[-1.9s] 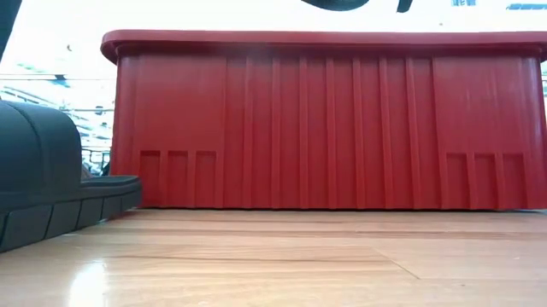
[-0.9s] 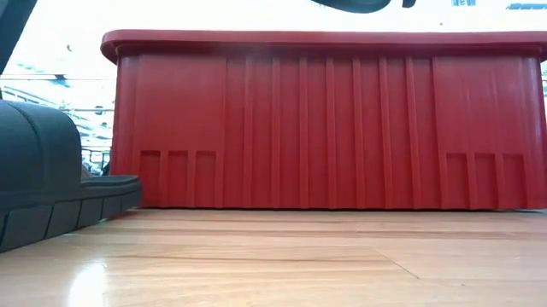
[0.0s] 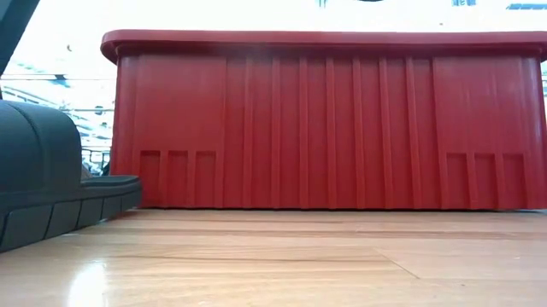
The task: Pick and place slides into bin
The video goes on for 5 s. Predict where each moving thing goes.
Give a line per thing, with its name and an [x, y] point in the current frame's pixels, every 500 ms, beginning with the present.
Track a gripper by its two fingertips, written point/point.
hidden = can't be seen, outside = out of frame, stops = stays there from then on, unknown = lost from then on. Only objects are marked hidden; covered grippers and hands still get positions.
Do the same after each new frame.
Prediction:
black slide sandal: [369, 0] [359, 0] [350, 0] [332, 0] [326, 0] [338, 0] [334, 0] [325, 2] [340, 1] [335, 2] [346, 6]
right gripper: outside outside outside outside outside outside outside outside outside [368, 0]/[379, 3] [380, 3]/[399, 12]

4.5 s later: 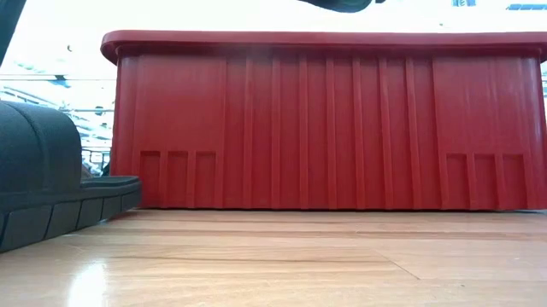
black slide sandal: [335, 2] [346, 6] [356, 10] [376, 23] [389, 42] hidden hidden [395, 12] [380, 3] [372, 2] [366, 1]
right gripper: [368, 0]/[379, 3] [380, 3]/[399, 12] [393, 6]/[419, 22] [394, 12]/[438, 39] [395, 29]/[445, 60] [402, 50]/[439, 74] [408, 38]/[438, 55] [419, 3]/[444, 9] outside outside outside

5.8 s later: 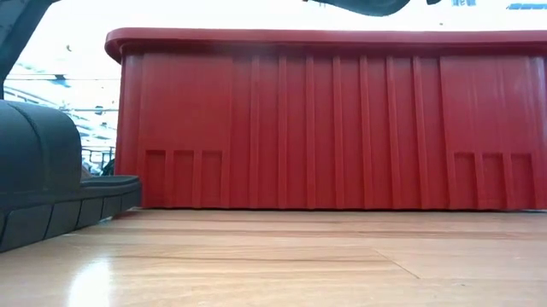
black slide sandal: [362, 3] [338, 3] [328, 5] [339, 10] [351, 14] [351, 18] [352, 22] [368, 29] hidden hidden hidden
left gripper: outside outside [297, 10]/[309, 0] [305, 16]/[319, 1] [313, 23]/[330, 2] [313, 26]/[331, 4] [311, 27]/[330, 5] outside outside outside outside
right gripper: [409, 0]/[431, 4] outside outside outside [369, 5]/[386, 3] outside outside [368, 9]/[381, 7] [374, 49]/[391, 49] [391, 71]/[410, 71] [409, 95]/[427, 95]

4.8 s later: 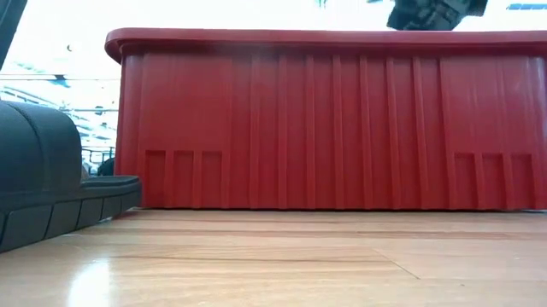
red plastic bin: [335, 119] [335, 119] [335, 119] [341, 120] [346, 120] stops
left gripper: outside outside outside outside outside outside outside [197, 24]/[200, 24] [195, 31]/[199, 31] [186, 26]/[191, 26] [152, 65]/[168, 63]
right gripper: [402, 84]/[421, 84] [419, 113]/[438, 113] [407, 128]/[426, 128] [416, 124]/[435, 124] [425, 120]/[444, 120] [434, 106]/[452, 106] [435, 76]/[450, 76] [462, 90]/[477, 90] [477, 85]/[492, 85] [476, 89]/[491, 89] [472, 90]/[487, 90]

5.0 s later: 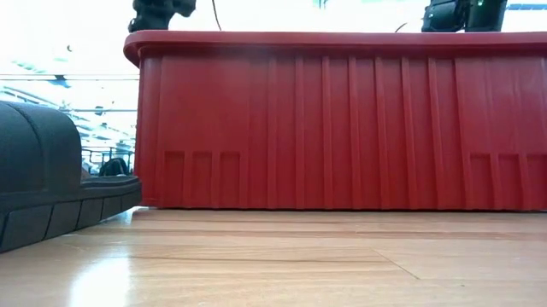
red plastic bin: [350, 120] [350, 120] [344, 120] [331, 120] stops
left gripper: [152, 65]/[168, 63] [152, 85]/[169, 84] [152, 87]/[168, 85] [145, 88]/[160, 87] [144, 71]/[158, 70] [144, 49]/[157, 48] [153, 49]/[165, 47] [162, 48]/[173, 46] [178, 53]/[189, 52] [185, 80]/[199, 78] [194, 99]/[208, 97]
right gripper: [472, 90]/[487, 90] [472, 90]/[487, 90] [467, 90]/[482, 90] [452, 95]/[468, 95] [447, 60]/[470, 67] [444, 15]/[475, 31] [477, 16]/[501, 35] [510, 17]/[527, 40] [442, 48]/[459, 55] [405, 84]/[422, 86] [397, 102]/[414, 104]

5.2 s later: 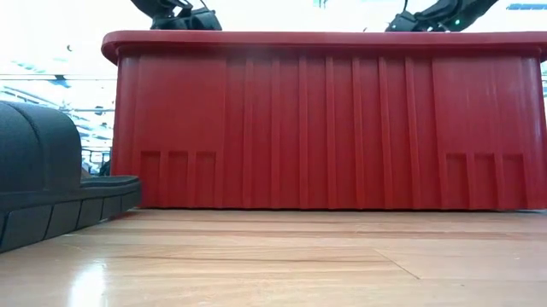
left gripper: [198, 107]/[212, 105] [202, 119]/[215, 118] [205, 131]/[219, 130] [193, 113]/[207, 111] [177, 82]/[189, 81] [141, 3]/[146, 2] outside [36, 61]/[84, 51] [16, 105]/[70, 93] [15, 139]/[68, 127] [12, 153]/[60, 142]
right gripper: [393, 109]/[410, 111] [391, 121]/[409, 123] [397, 133]/[414, 135] [402, 116]/[419, 118] [408, 87]/[423, 88] [415, 9]/[421, 9] [426, 8]/[458, 4] [418, 21]/[507, 4] [416, 31]/[504, 6] stops

